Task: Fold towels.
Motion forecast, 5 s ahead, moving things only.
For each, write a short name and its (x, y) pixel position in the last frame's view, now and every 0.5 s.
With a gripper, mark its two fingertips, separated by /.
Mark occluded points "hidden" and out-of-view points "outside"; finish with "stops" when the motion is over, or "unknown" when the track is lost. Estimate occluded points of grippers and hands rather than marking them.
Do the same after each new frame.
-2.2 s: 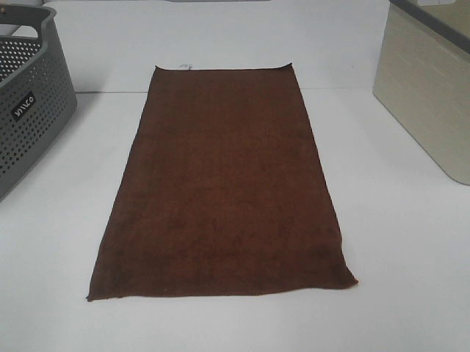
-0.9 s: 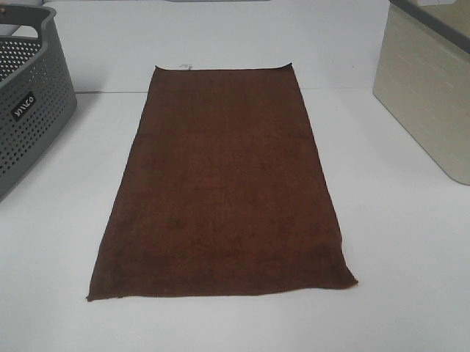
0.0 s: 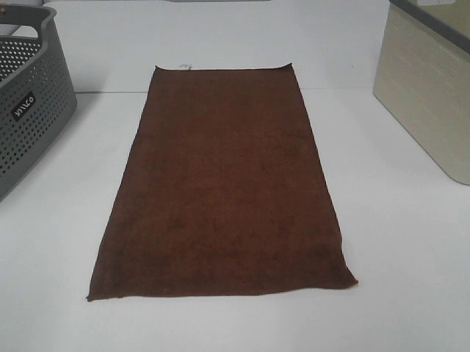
brown towel: (222, 189) (222, 189) (222, 189) (222, 189) (222, 189) (222, 189) (222, 189) (223, 189) (223, 189) (219, 200) (216, 220)
left gripper: outside outside outside outside outside (79, 233)/(35, 257) (115, 243)/(75, 262) (150, 243)/(114, 258) (138, 247)/(128, 254) (119, 266)/(116, 271) (102, 307)/(100, 312)
right gripper: outside outside outside outside outside (362, 231)/(413, 247) (345, 236)/(393, 253) (307, 242)/(352, 254) (314, 242)/(328, 247) (322, 249)/(326, 253) (344, 294)/(348, 299)

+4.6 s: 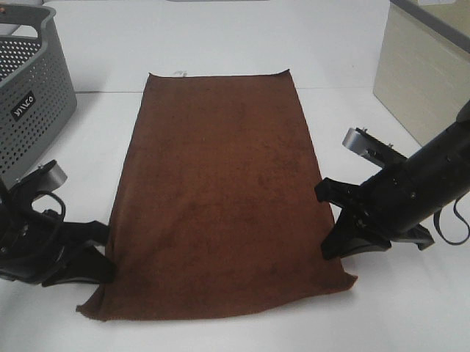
brown towel: (217, 203) (216, 225) (216, 223) (215, 187) (213, 160) (213, 142) stops
left gripper: (115, 271)/(112, 276) (99, 316)/(96, 322) (102, 302)/(99, 308) (124, 203)/(121, 207) (136, 129)/(133, 133) (148, 90)/(143, 95) (161, 89)/(136, 101) (171, 94)/(135, 110) (166, 111)/(127, 129) (150, 144)/(107, 164) (150, 150)/(107, 169)
right gripper: (323, 251)/(327, 255) (349, 305)/(353, 310) (352, 288)/(356, 294) (319, 176)/(322, 181) (294, 105)/(297, 110) (286, 81)/(291, 85) (276, 88)/(298, 90) (271, 92)/(303, 95) (274, 98)/(309, 104) (283, 119)/(318, 128) (282, 146)/(318, 156)

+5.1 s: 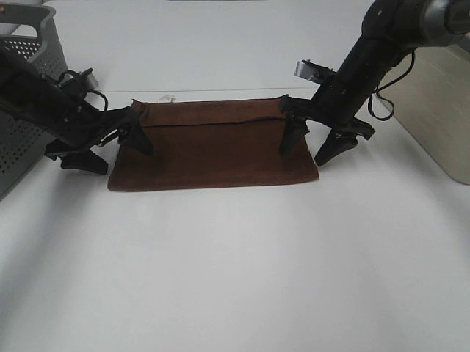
brown towel: (213, 144) (213, 144) (213, 144) (214, 177) (213, 187) (211, 165) (210, 154) (211, 157) (211, 157) (210, 157) (214, 154)
left gripper: (151, 151)/(107, 169) (148, 159)/(117, 170) (139, 172)/(134, 174) (120, 209)/(115, 211) (113, 208)/(108, 211) (121, 156)/(117, 160) (127, 135)/(116, 140) (142, 135)/(99, 149) (140, 144)/(106, 160) (134, 147)/(130, 152) (170, 136)/(165, 141)
right gripper: (282, 153)/(318, 163) (280, 160)/(309, 165) (294, 162)/(299, 163) (314, 203)/(320, 204) (321, 204)/(327, 205) (309, 152)/(314, 154) (299, 139)/(307, 142) (287, 147)/(321, 153) (282, 132)/(328, 141) (282, 130)/(329, 139) (287, 107)/(336, 118)

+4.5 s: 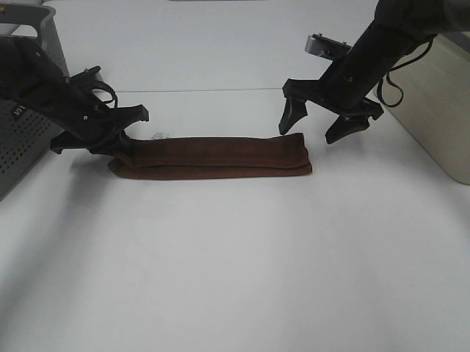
brown towel: (210, 157) (213, 154) (217, 152) (220, 150) (223, 151) (225, 151) (227, 152) (229, 153) stops
left gripper: (132, 147)/(128, 153) (167, 137)/(162, 141) (202, 126)/(197, 130) (234, 113)/(227, 117) (220, 65)/(191, 79) (197, 40)/(156, 59) (171, 39)/(130, 57) (157, 35)/(112, 49) (143, 31)/(95, 41) (103, 25)/(42, 24) (73, 21)/(2, 11)
right gripper: (282, 132)/(328, 141) (287, 109)/(336, 119) (292, 86)/(343, 98) (295, 64)/(348, 78) (268, 50)/(315, 77) (222, 65)/(262, 99) (195, 93)/(235, 125) (232, 93)/(278, 116) (269, 93)/(321, 107) (328, 94)/(393, 100) (369, 94)/(443, 96)

